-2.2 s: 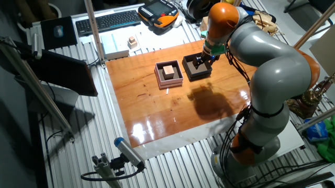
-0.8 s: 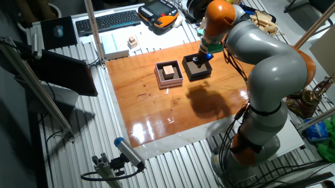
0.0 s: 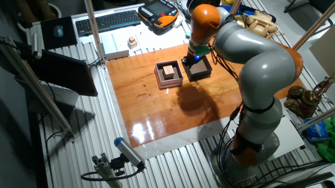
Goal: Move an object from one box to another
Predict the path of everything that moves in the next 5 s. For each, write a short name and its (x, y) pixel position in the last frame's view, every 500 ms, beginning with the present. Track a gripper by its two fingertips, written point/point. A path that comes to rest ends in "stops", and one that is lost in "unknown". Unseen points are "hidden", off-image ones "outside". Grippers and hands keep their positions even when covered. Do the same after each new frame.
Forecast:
gripper: (189, 67)/(189, 67) (187, 69)/(187, 69) (186, 70)/(186, 70) (187, 69)/(187, 69) (187, 69)/(187, 69) (187, 69)/(187, 69) (187, 69)/(187, 69) (187, 69)/(187, 69) (187, 69)/(187, 69) (181, 68)/(181, 68) (174, 67)/(174, 67)

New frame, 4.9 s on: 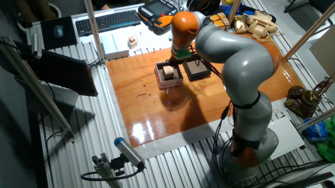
gripper: (175, 67)/(175, 67) (171, 68)/(171, 68) (169, 69)/(169, 69) (169, 68)/(169, 68) (169, 68)/(169, 68) (169, 68)/(169, 68) (169, 68)/(169, 68) (167, 68)/(169, 68) (164, 69)/(172, 67) (161, 69)/(174, 67) (161, 70)/(174, 68)

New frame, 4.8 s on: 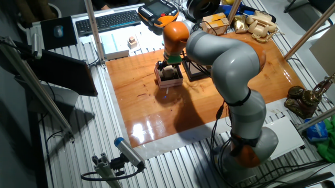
wooden cube: (169, 72) (169, 72) (169, 72) (169, 72) (169, 72) (169, 72) (169, 72) (170, 69) (173, 66) (177, 62) (180, 60)
gripper: (161, 69)/(174, 67) (161, 70)/(174, 68) (161, 71)/(174, 69) (161, 72)/(174, 70) (162, 72)/(173, 70) (163, 73)/(173, 71) (164, 72)/(172, 71) (165, 70)/(173, 68) (169, 63)/(177, 61) (173, 59)/(181, 57) (174, 59)/(182, 57)

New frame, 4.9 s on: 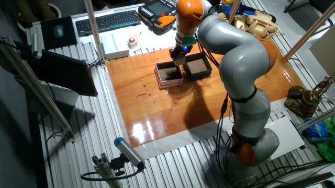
wooden cube: (180, 60) (180, 60) (180, 59) (186, 58) (192, 57) (197, 58) (198, 60) (198, 61) (198, 63) stops
gripper: (174, 59)/(182, 57) (174, 59)/(182, 57) (176, 58)/(183, 56) (180, 56)/(188, 54) (187, 56)/(195, 53) (191, 57)/(199, 55) (193, 59)/(200, 57) (193, 61)/(201, 59) (193, 64)/(200, 62) stops

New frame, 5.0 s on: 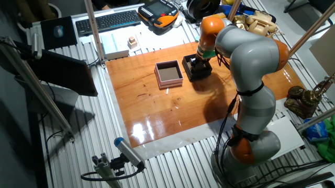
gripper: (193, 67)/(200, 65) (193, 67)/(200, 65) (192, 67)/(200, 65) (192, 67)/(200, 65) (192, 66)/(201, 64) (192, 62)/(201, 60) (192, 58)/(198, 56) (189, 59)/(191, 59) (184, 63)/(184, 63) (177, 68)/(177, 68) (174, 73)/(174, 73)

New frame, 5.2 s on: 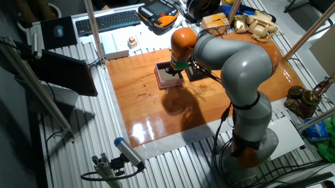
gripper: (173, 74)/(173, 74) (173, 75)/(173, 75) (173, 75)/(173, 75) (173, 75)/(173, 75) (172, 77)/(172, 77) (171, 78)/(171, 78) (169, 79)/(173, 79) (167, 80)/(174, 79) stops

